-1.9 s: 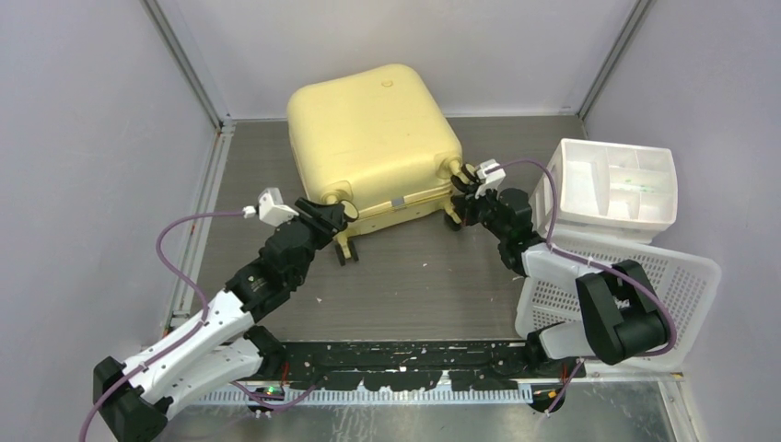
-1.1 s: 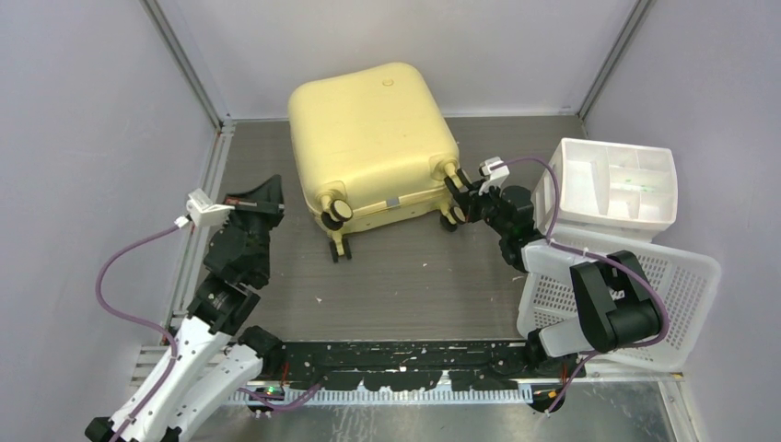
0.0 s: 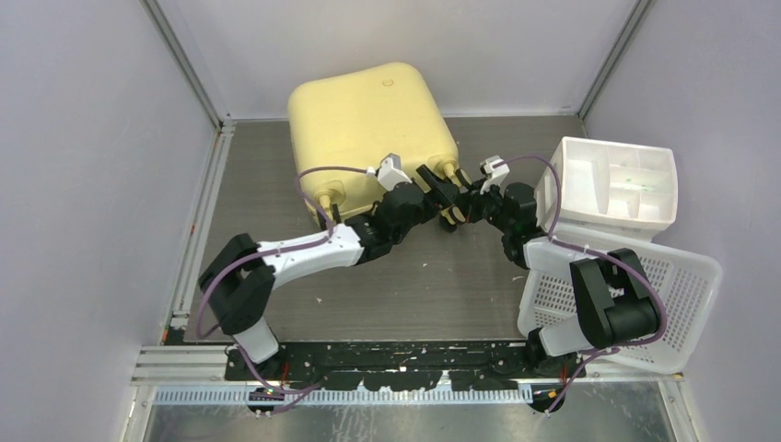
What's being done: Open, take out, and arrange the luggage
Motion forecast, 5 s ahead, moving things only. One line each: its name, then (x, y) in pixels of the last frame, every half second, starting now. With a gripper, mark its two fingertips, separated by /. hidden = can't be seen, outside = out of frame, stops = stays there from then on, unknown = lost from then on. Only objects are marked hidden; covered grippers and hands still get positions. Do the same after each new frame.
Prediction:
yellow hard-shell suitcase: (373, 148) (372, 147) (372, 147) (366, 149) (357, 157) (348, 170) (339, 185) (329, 194) stops
robot's left gripper: (432, 201)/(455, 186) (447, 184)/(466, 165) (452, 180)/(464, 167) (435, 188)/(449, 179) (413, 207)/(427, 200) (375, 234)/(390, 230) (335, 264)/(351, 263) (308, 270)/(323, 267) (303, 268)/(319, 265) (310, 267)/(328, 266) (310, 262)/(327, 261)
robot's right gripper: (454, 197)/(454, 197) (454, 196)/(454, 196) (456, 194)/(456, 194) (450, 199)/(450, 199) (439, 209)/(439, 209) (425, 215)/(425, 215) (431, 203)/(431, 203) (434, 191)/(434, 191) (431, 183)/(431, 183) (453, 180)/(453, 180) (447, 203)/(456, 197)

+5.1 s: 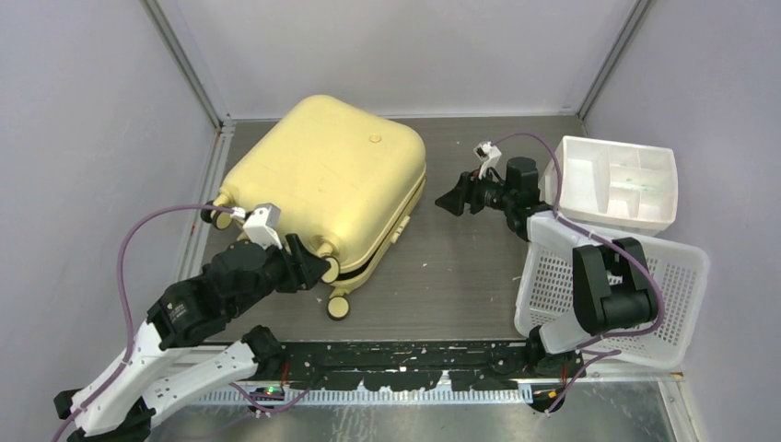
yellow hard-shell suitcase: (326, 194) (328, 192) (328, 192) (332, 192) (337, 188) (343, 178) (348, 170) stops
robot's left gripper: (311, 262)/(328, 261) (321, 259)/(337, 257) (320, 259)/(337, 258) (324, 261)/(340, 259) (332, 257)/(349, 257) (325, 231)/(341, 227) (303, 245)/(322, 237) (330, 261)/(347, 257) (365, 253)/(384, 257) (287, 223)/(325, 218) (275, 222)/(300, 198)
robot's right gripper: (436, 202)/(450, 195) (421, 194)/(435, 201) (414, 192)/(425, 202) (413, 189)/(418, 195) (439, 199)/(441, 201) (423, 220)/(442, 225) (430, 235)/(442, 217) (444, 235)/(456, 217) (448, 209)/(467, 196) (426, 124)/(450, 123) (421, 134)/(442, 134)

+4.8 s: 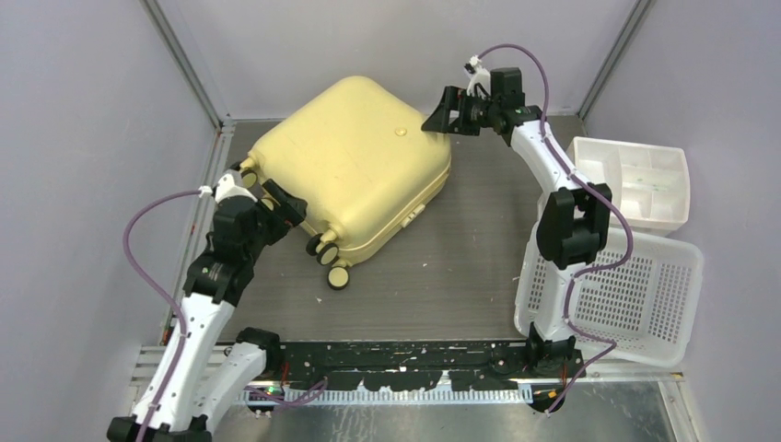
yellow hard-shell suitcase: (349, 170) (341, 174) (334, 177) (334, 178) (335, 186) (332, 195) stops
robot's left gripper: (274, 222)/(303, 201) (267, 212)/(290, 187) (251, 198)/(276, 174) (258, 204)/(280, 180) (258, 192)/(278, 169) (247, 177)/(272, 157) (315, 193)/(337, 193) (408, 298)/(438, 319) (398, 285)/(420, 285) (397, 274)/(406, 272) (407, 270)/(408, 270)
robot's right gripper: (421, 129)/(443, 131) (418, 168)/(439, 163) (405, 227)/(420, 213) (409, 121)/(431, 122) (400, 150)/(421, 154) (393, 207)/(416, 197) (432, 253)/(444, 231) (436, 238)/(451, 220) stops

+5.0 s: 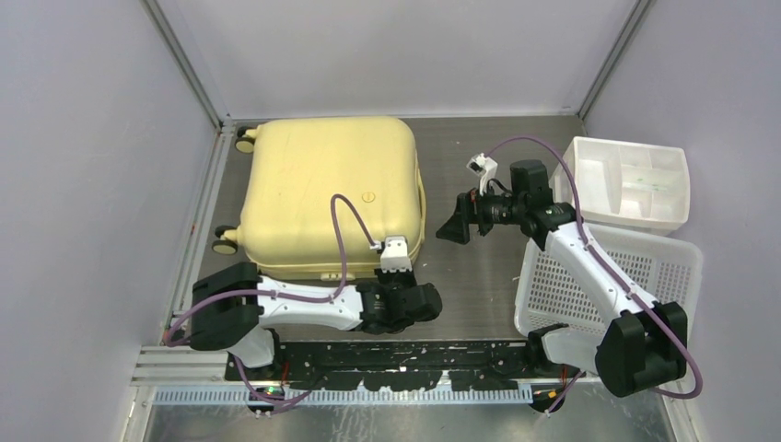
yellow hard-shell suitcase: (331, 198) (336, 198) (336, 198) (336, 198) (336, 198) (336, 197) (341, 195) (347, 194) (350, 194) stops
robot's left gripper: (406, 271)/(408, 271) (424, 269)/(432, 270) (399, 252)/(421, 267) (368, 211)/(390, 233) (361, 231)/(379, 257) (364, 229)/(383, 253) (385, 222)/(396, 254) (427, 226)/(419, 262) (430, 211)/(421, 246) (415, 215)/(408, 250) (398, 211)/(395, 245)
robot's right gripper: (438, 233)/(455, 220) (437, 242)/(452, 229) (432, 255)/(445, 240) (409, 264)/(423, 250) (404, 269)/(412, 264) (406, 266)/(406, 266) (422, 254)/(422, 253) (437, 249)/(438, 248) (446, 244)/(446, 243) (449, 242)/(449, 242) (455, 235)/(455, 234)

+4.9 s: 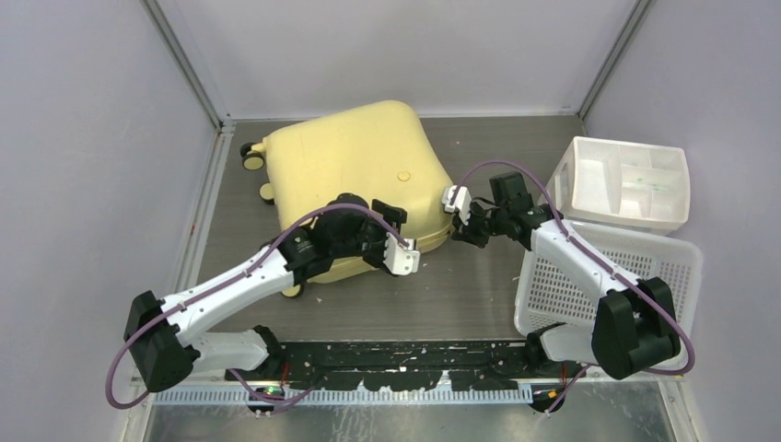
robot's left gripper: (401, 212)/(397, 246) (389, 208)/(388, 241) (372, 206)/(381, 242) (302, 235)/(324, 269) (279, 253)/(294, 287) (286, 243)/(301, 278) (292, 245)/(299, 262) (289, 241)/(297, 258) (284, 238)/(292, 256) (273, 242)/(282, 260) (280, 243)/(290, 260)

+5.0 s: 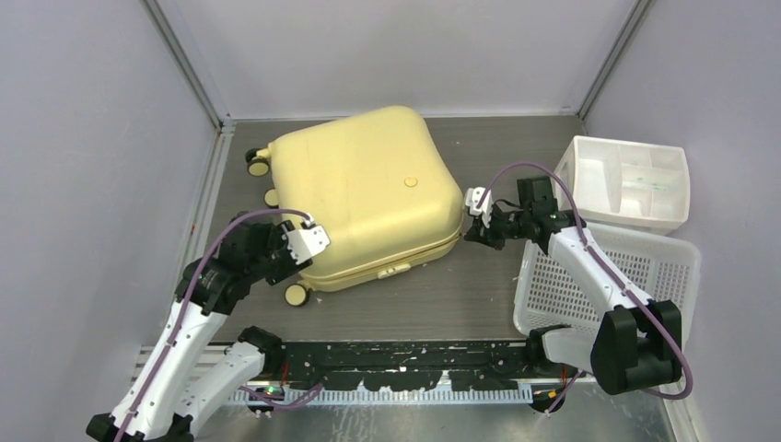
robot's left gripper: (280, 244)/(290, 261) (279, 249)/(289, 267) (282, 250)/(294, 267) (283, 250)/(294, 267) (282, 250)/(292, 267) (266, 244)/(276, 261) (269, 244)/(281, 262) (292, 248)/(305, 263) (273, 239)/(309, 251) (259, 216)/(293, 197) (248, 189)/(273, 170)
robot's right gripper: (466, 235)/(466, 235) (459, 248)/(459, 248) (474, 228)/(474, 228) (465, 203)/(466, 203) (450, 178)/(450, 177) (439, 163)/(439, 163) (432, 148)/(432, 148) (425, 137)/(425, 136) (440, 137)/(468, 122) (447, 169)/(464, 157) (414, 227)/(427, 211)

